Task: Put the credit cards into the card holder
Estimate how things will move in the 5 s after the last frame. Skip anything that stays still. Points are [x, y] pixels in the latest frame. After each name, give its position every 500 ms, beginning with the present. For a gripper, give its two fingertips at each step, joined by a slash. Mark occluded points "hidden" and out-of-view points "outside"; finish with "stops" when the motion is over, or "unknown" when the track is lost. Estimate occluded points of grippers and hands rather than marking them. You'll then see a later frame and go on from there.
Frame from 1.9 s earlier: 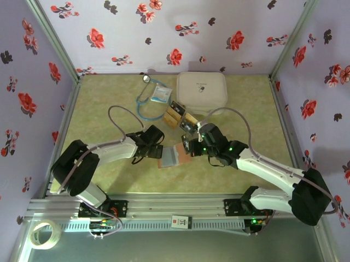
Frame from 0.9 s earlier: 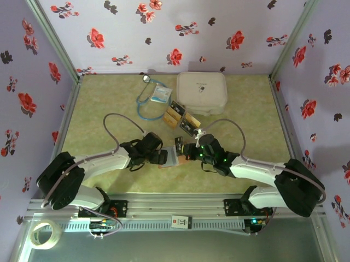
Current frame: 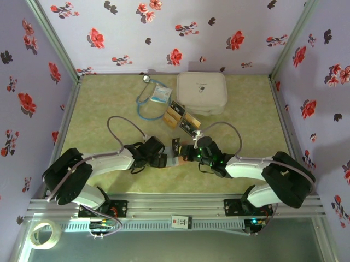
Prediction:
robot's left gripper: [144, 157]/[162, 159] [142, 157]/[160, 159] [142, 157]/[160, 159] [136, 156]/[156, 158] [132, 154]/[151, 155] [131, 155]/[150, 156] [134, 153]/[153, 154] [136, 155]/[154, 157] stops

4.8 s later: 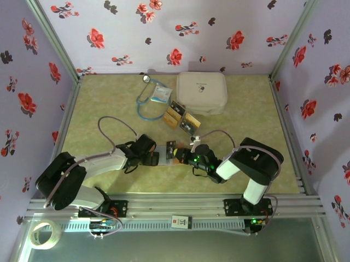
robot's right gripper: [175, 151]/[175, 151] [174, 153]/[174, 153] [174, 155]/[174, 155] [174, 156]/[174, 156] stops

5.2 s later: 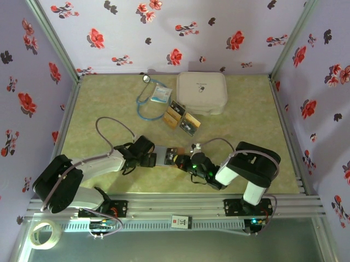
black credit card: [171, 156] [178, 148] [183, 148] [189, 148] [180, 149] [178, 151] [176, 152] [176, 152] [175, 153] stops
robot's left gripper: [133, 156]/[152, 158] [142, 156]/[160, 158] [148, 158]/[166, 161] [151, 158]/[170, 161] [140, 152]/[159, 155] [140, 152]/[159, 155] [139, 154]/[158, 158] stops
robot's right gripper: [175, 158]/[175, 158] [181, 151]/[181, 151] [197, 145]/[197, 145] [194, 150]/[194, 150] [185, 150]/[185, 150] [183, 152]/[183, 152] [180, 153]/[180, 153] [181, 153]/[181, 153] [180, 154]/[180, 154] [179, 155]/[179, 155] [178, 157]/[178, 157]

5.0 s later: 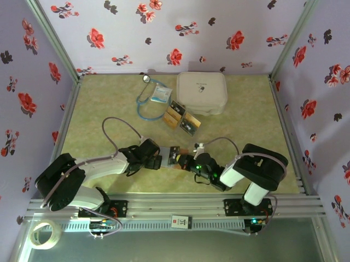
robot's right gripper: [178, 157]/[178, 157] [177, 157]/[177, 157] [179, 159]/[179, 159] [179, 159]/[179, 159] [177, 160]/[177, 160] [177, 160]/[177, 160] [177, 160]/[177, 160] [177, 160]/[177, 160] [174, 157]/[177, 160] [176, 150]/[184, 152] [191, 156]/[201, 158]

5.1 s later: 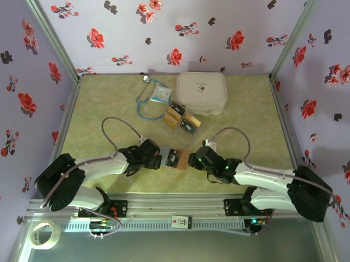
robot's right gripper: [192, 157]/[201, 159] [197, 154]/[197, 154] [197, 150]/[201, 151] [189, 142]/[189, 142] [182, 151]/[182, 151] [182, 152]/[182, 152] [184, 153]/[184, 153] [183, 153]/[183, 153] [182, 152]/[182, 152] [182, 148]/[182, 148] [184, 153]/[184, 153]

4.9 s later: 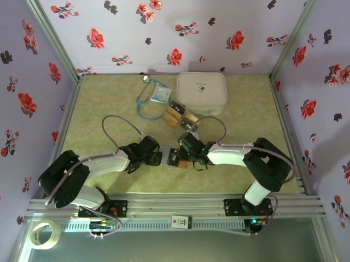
black credit card: [174, 157] [172, 156] [171, 156] [170, 155] [169, 155] [168, 156] [163, 156] [160, 156] stops
robot's left gripper: [138, 152]/[157, 155] [138, 152]/[157, 156] [138, 152]/[156, 156] [137, 152]/[156, 156] [134, 154]/[153, 157] [134, 154]/[153, 158] [133, 154]/[152, 157] [126, 148]/[146, 149] [126, 149]/[146, 150] stops
robot's right gripper: [185, 153]/[185, 153] [182, 151]/[182, 151] [179, 152]/[179, 152] [177, 151]/[177, 151] [179, 153]/[179, 153] [175, 155]/[175, 155] [169, 156]/[169, 156] [168, 157]/[168, 157] [167, 156]/[167, 156] [187, 151]/[196, 152] [187, 153]/[191, 153]

